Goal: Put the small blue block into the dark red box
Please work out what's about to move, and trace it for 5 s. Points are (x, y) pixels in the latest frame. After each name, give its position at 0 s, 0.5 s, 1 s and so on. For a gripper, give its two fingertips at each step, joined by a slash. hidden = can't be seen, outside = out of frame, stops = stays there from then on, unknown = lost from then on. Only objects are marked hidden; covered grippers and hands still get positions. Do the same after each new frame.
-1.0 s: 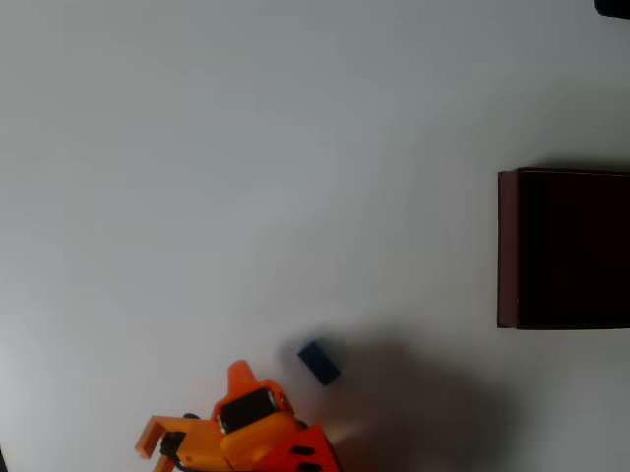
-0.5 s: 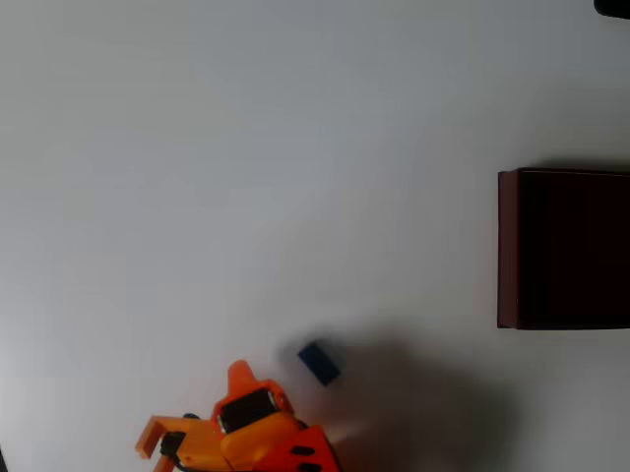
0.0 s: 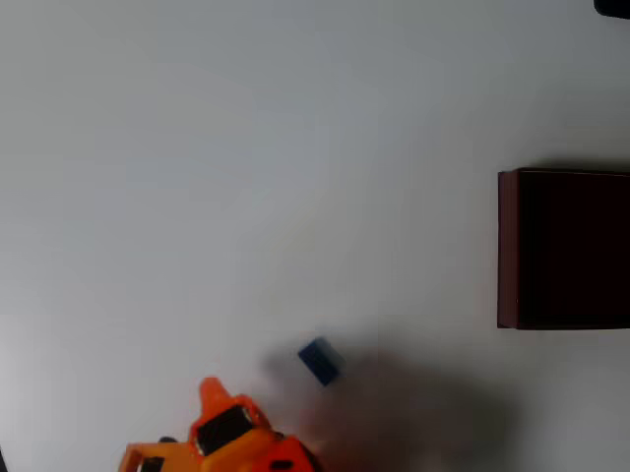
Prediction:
orange robot gripper: (209, 380)/(207, 390) (142, 460)/(139, 470) outside outside (137, 422)/(129, 443) (223, 386)/(200, 410) (309, 349)/(270, 378) (340, 340)/(301, 366) (335, 349)/(306, 368) (336, 348)/(313, 364) (346, 332)/(322, 349)

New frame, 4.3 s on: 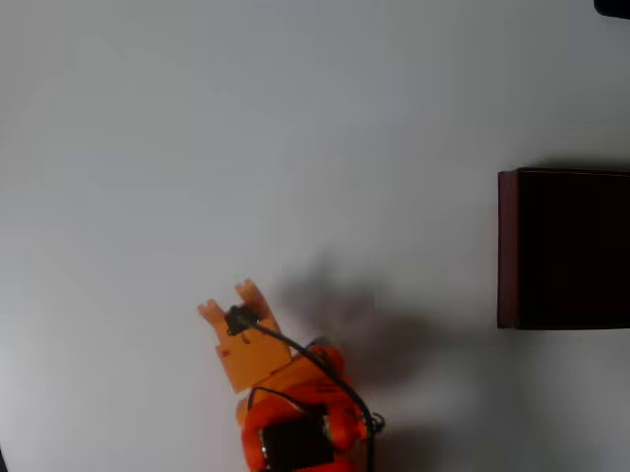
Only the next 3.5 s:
small blue block: (321, 362) hidden hidden hidden hidden hidden (564, 244) (564, 244)
orange robot gripper: (332, 354)/(309, 370) (342, 338)/(318, 355) (351, 322)/(327, 340) (399, 296)/(374, 313) (565, 237)/(538, 256) (598, 228)/(556, 253) (436, 266)/(418, 283) (241, 346)/(237, 359)

